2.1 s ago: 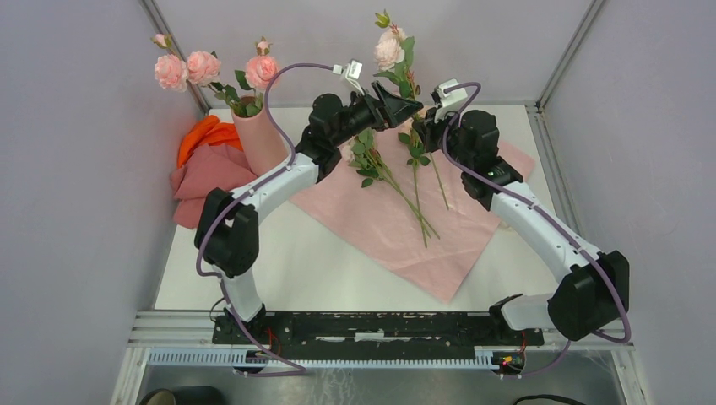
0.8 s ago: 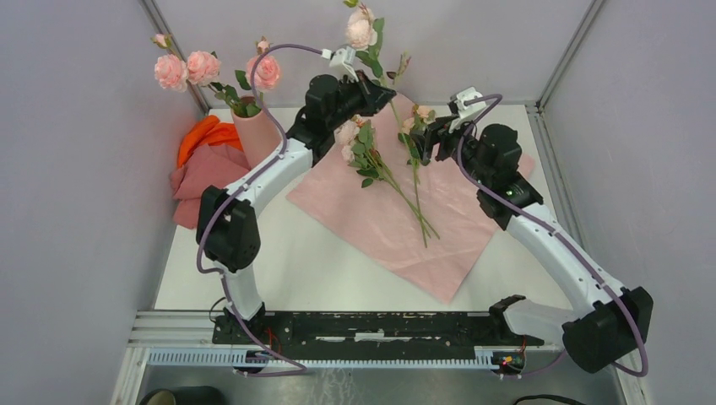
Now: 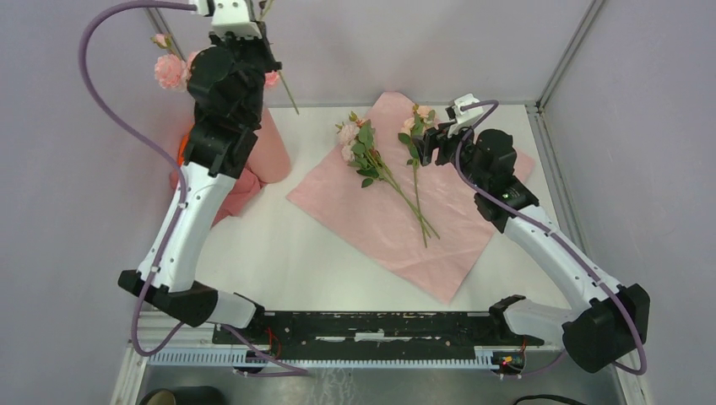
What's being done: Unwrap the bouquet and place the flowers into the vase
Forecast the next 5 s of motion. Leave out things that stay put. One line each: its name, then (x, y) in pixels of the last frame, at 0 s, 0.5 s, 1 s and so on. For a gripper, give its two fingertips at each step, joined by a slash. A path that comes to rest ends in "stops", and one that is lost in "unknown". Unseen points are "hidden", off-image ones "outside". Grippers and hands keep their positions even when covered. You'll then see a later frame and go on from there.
pale pink rose stem with buds: (266, 39) (227, 45) (229, 51) (231, 56) (234, 63) stops
peach rose stem with round leaves: (417, 166) (417, 166) (417, 166) (417, 166) (417, 166) (417, 166) (417, 166) (417, 166) (417, 166) (415, 165) (416, 126)
robot's left gripper: (259, 23)/(259, 23) (211, 28)/(211, 28) (204, 19)/(204, 19) (219, 32)/(219, 32) (225, 63)/(245, 57) (215, 62)/(251, 51) (203, 35)/(242, 24) (255, 49)/(288, 43) (319, 84)/(348, 83) (325, 98)/(353, 96) (333, 112)/(359, 109)
robot's right gripper: (413, 136)/(437, 125) (410, 139)/(433, 128) (409, 140)/(432, 129) (408, 142)/(430, 131) (407, 143)/(430, 131) (405, 145)/(427, 134) (408, 138)/(426, 130) (411, 161)/(424, 156) (413, 182)/(421, 179) (415, 179)/(415, 179) (418, 153)/(418, 153)

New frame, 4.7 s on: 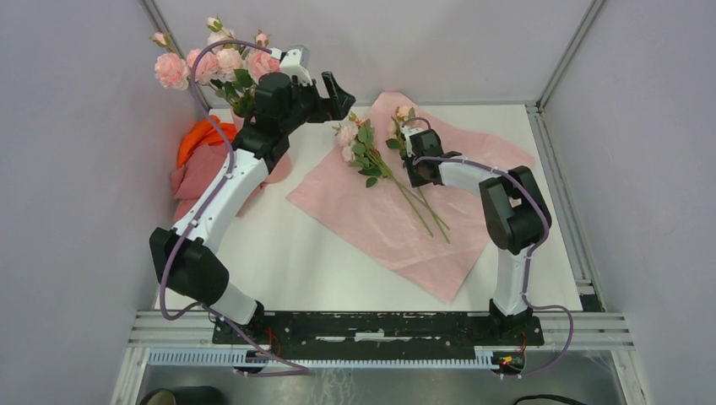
peach rose stem with round leaves: (414, 164) (418, 92) (416, 90) (415, 93) (414, 98) (412, 100) (412, 103) (397, 92) (300, 51) (217, 47) (222, 47)
robot's left gripper: (326, 100)/(354, 99) (347, 118)/(368, 114) (389, 126)/(396, 121) (415, 130)/(420, 127) (416, 123)/(421, 119) (419, 124)/(422, 122) (421, 123)/(421, 123) (405, 118)/(405, 118) (293, 59)/(293, 59) (221, 46)/(221, 46) (208, 21)/(208, 21)
robot's right gripper: (416, 180)/(416, 180) (420, 125)/(420, 125) (419, 124)/(419, 124) (419, 131)/(419, 131) (420, 138)/(420, 138) (418, 139)/(418, 139) (414, 141)/(419, 138) (422, 135)/(442, 127) (419, 138)/(440, 130) (415, 142)/(436, 134) (415, 144)/(436, 136)

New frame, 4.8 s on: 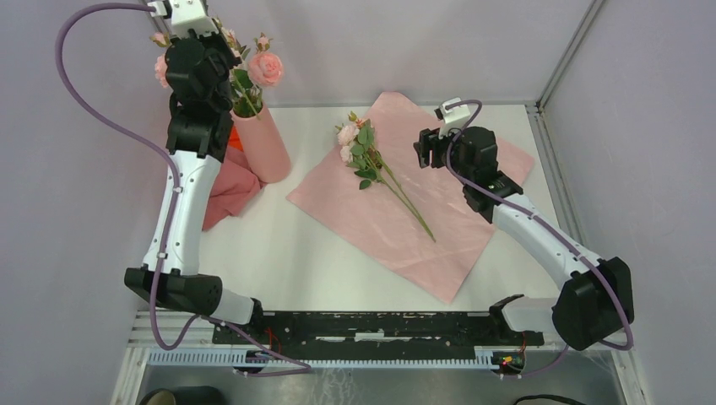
peach rose stem with round leaves: (222, 47) (223, 47) (227, 47) (231, 51) (239, 59) (245, 65) stops
peach rose stem with green bud: (381, 163) (381, 163) (381, 163) (381, 163) (381, 163) (381, 163) (383, 163) (386, 162) (389, 160) (396, 129) (386, 108)
robot's left gripper: (214, 28)/(214, 28) (208, 23)/(208, 23) (229, 53)/(229, 53) (247, 85)/(247, 85) (230, 89)/(264, 80) (219, 97)/(252, 82) (230, 115)/(255, 94) (250, 128)/(272, 108) (257, 122)/(280, 105) (296, 109)/(320, 99) (352, 118)/(367, 114)
robot's right gripper: (415, 143)/(436, 135) (415, 145)/(435, 138) (414, 146)/(435, 138) (413, 149)/(433, 142) (412, 151)/(431, 143) (402, 154)/(421, 146) (394, 162)/(407, 156) (393, 181)/(404, 175) (401, 175)/(401, 175) (408, 148)/(408, 148) (402, 134)/(402, 134)

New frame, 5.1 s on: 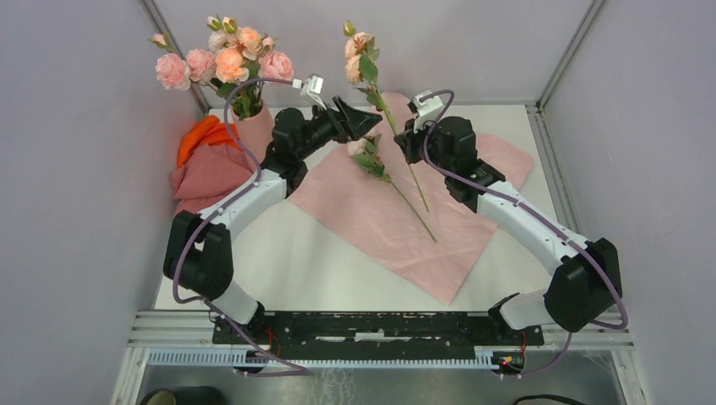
peach rose stem with green bud: (381, 104) (375, 106) (369, 97) (347, 83) (249, 46) (217, 45) (206, 46) (206, 48) (204, 51) (212, 60) (223, 71)
robot's left gripper: (366, 118)/(381, 117) (386, 129)/(394, 129) (392, 128)/(392, 128) (365, 107)/(365, 107) (266, 57)/(266, 57) (198, 52)/(198, 52) (196, 25)/(196, 25) (191, 20)/(191, 20) (210, 48)/(210, 48) (222, 78)/(229, 75) (207, 86)/(241, 73)
robot's right gripper: (396, 137)/(396, 137) (390, 140)/(390, 140) (389, 141)/(389, 141) (392, 140)/(402, 133) (391, 142)/(400, 136) (389, 146)/(398, 141) (391, 148)/(399, 143) stops

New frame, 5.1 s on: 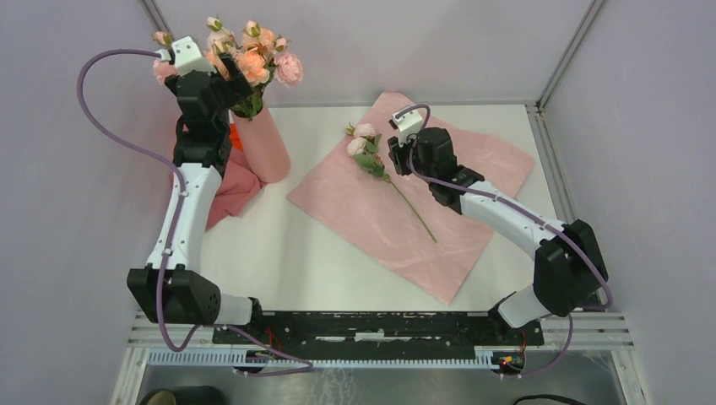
blush rose stem with two large blooms: (385, 176) (385, 176) (385, 176) (384, 176) (383, 177) (383, 177) (385, 174) (382, 149) (377, 101) (380, 84) (376, 87)
robot's left gripper: (203, 85)/(237, 70) (165, 42)/(204, 23) (211, 53)/(245, 40) (226, 64)/(258, 53) (226, 64)/(257, 53) (226, 64)/(258, 53) (226, 64)/(258, 53) (229, 52)/(262, 46) (325, 91)/(352, 95) (345, 108)/(371, 114) (356, 102)/(380, 108)
robot's right gripper: (390, 153)/(398, 149) (387, 170)/(396, 164) (393, 179)/(402, 174) (394, 185)/(403, 180) (394, 182)/(405, 177) (390, 185)/(400, 179) (395, 187)/(395, 187) (394, 162)/(394, 162) (392, 126)/(392, 126) (398, 119)/(398, 119) (394, 126)/(394, 126)

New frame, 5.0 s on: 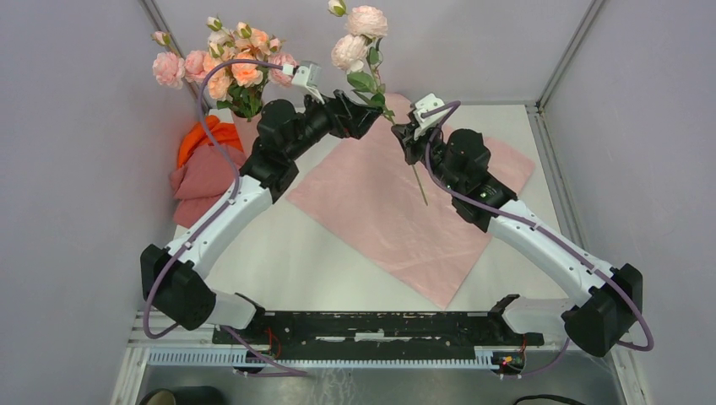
blush rose stem with two large blooms: (376, 87) (373, 88) (378, 89) (353, 75) (297, 61) (235, 54) (228, 50) (228, 49) (229, 51) (230, 55) (230, 58)
robot's left gripper: (357, 103)/(381, 109) (369, 108)/(389, 112) (391, 110)/(391, 110) (378, 100)/(378, 100) (265, 36)/(265, 36) (228, 33)/(228, 33) (217, 17)/(217, 17) (228, 42)/(228, 42) (246, 81)/(246, 81) (251, 96)/(251, 96) (242, 108)/(272, 103)
robot's right gripper: (394, 126)/(394, 126) (390, 127)/(390, 127) (391, 131)/(391, 131) (397, 139)/(413, 130) (409, 137)/(427, 130) (399, 142)/(416, 135) (396, 145)/(412, 138) (395, 146)/(411, 138) (394, 146)/(409, 139) stops

